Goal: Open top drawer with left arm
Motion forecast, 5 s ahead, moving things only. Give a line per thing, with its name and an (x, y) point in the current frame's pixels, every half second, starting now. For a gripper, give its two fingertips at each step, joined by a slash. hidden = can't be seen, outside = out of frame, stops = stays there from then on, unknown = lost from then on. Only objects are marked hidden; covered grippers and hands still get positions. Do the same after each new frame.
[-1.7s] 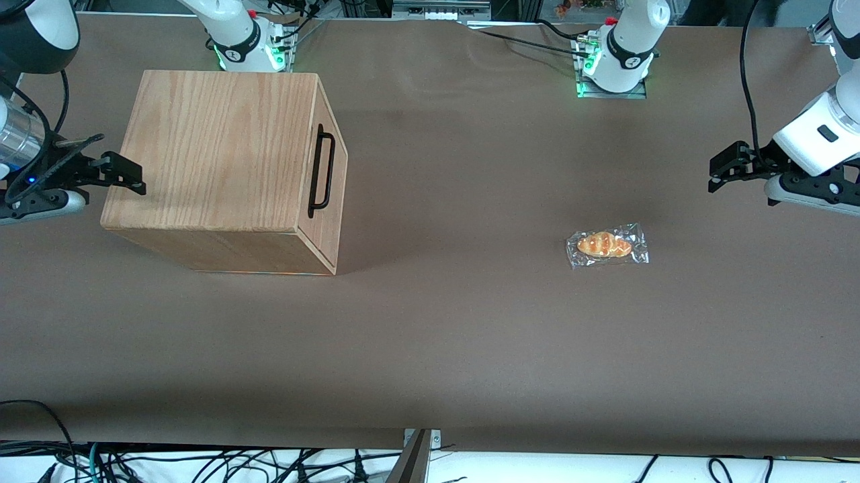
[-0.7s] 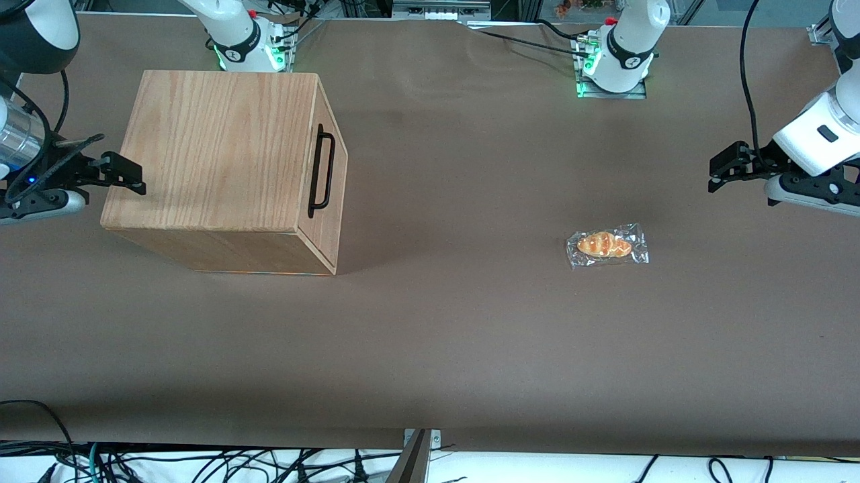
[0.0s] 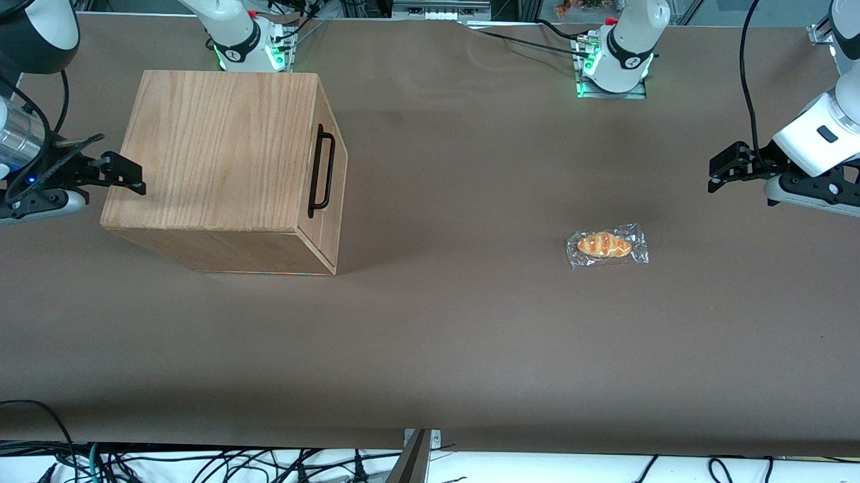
gripper: (712, 188)/(767, 199) (711, 188)/(767, 200) (694, 197)/(745, 202) (570, 184)/(615, 195) (444, 160)/(487, 166) (373, 160)/(415, 163) (347, 157)/(388, 160) (341, 157)/(383, 159) (337, 157)/(378, 159) (334, 156)/(375, 158) (323, 150)/(364, 153)

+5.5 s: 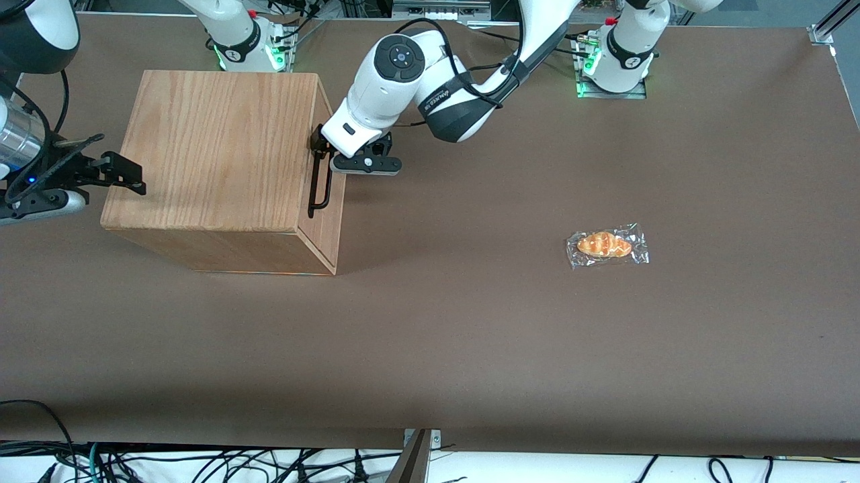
gripper: (323, 155)/(363, 157) (324, 158)/(365, 160) (326, 160)/(366, 163) (326, 160)/(366, 164) (327, 161)/(367, 166) (328, 161)/(368, 167) (330, 161)/(370, 168) (345, 170)/(385, 175) (350, 170)/(390, 176) stops

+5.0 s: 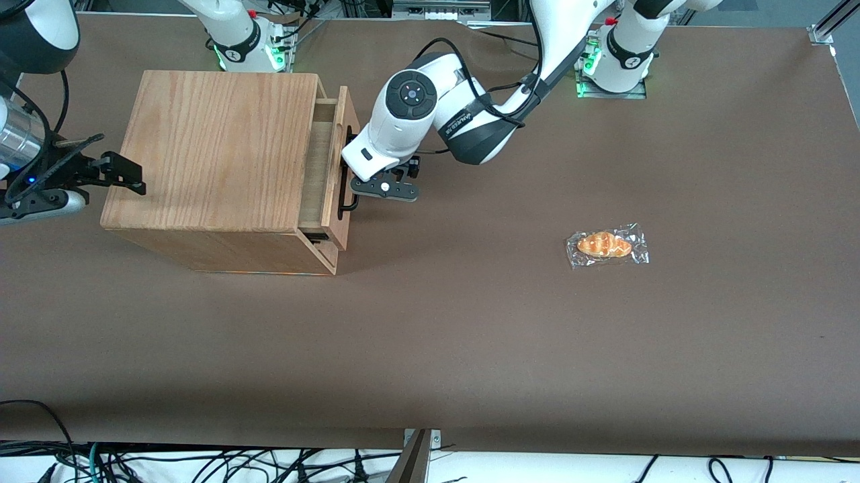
gripper: (356, 170)/(396, 176) (365, 176)/(405, 183) (371, 179)/(411, 185) (375, 181)/(414, 187) (380, 184)/(420, 191) (382, 184)/(422, 191) (384, 187)/(424, 193) (384, 189)/(426, 193) (415, 212)/(457, 212) (502, 240)/(544, 236) (588, 260)/(630, 257)

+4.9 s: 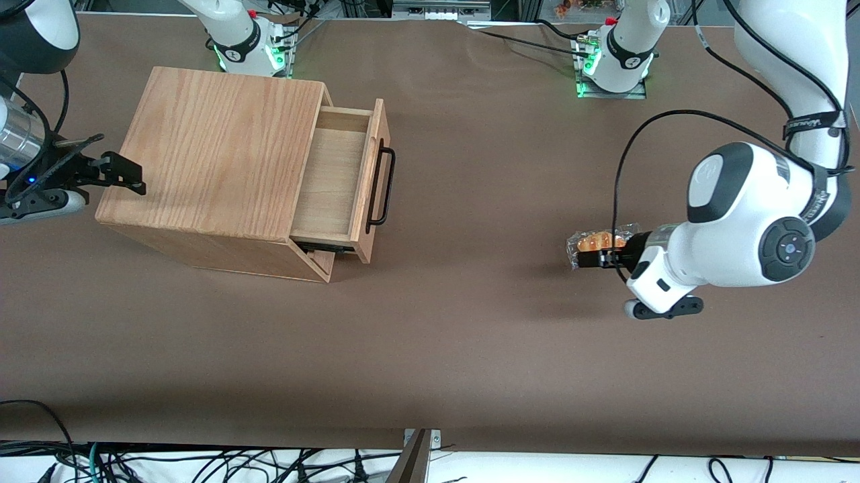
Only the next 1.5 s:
gripper: (581, 260)/(622, 257) (646, 238)/(690, 245) (709, 171)/(761, 183) (722, 159)/(777, 171)

